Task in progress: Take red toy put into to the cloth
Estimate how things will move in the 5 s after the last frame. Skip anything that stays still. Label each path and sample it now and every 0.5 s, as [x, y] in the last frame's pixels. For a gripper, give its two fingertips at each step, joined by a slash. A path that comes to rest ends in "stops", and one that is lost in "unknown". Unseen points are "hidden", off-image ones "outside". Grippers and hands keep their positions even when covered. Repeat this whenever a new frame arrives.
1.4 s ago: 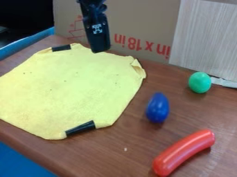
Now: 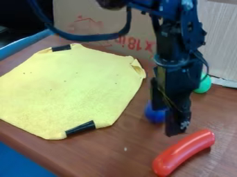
red toy sausage: [183, 151] [182, 152] [180, 153] [179, 148] [164, 115] [137, 94] [114, 71] [111, 70] [111, 69] [110, 71] [108, 74]
robot gripper: [175, 135]/[159, 109] [175, 145]/[160, 121] [175, 156]/[161, 134] [174, 159]/[162, 140] [158, 128]/[146, 113] [135, 104]/[122, 97] [116, 79]/[102, 79] [115, 74]/[101, 76] [116, 72]/[102, 75] [116, 69]/[98, 71] [117, 65]/[93, 68]

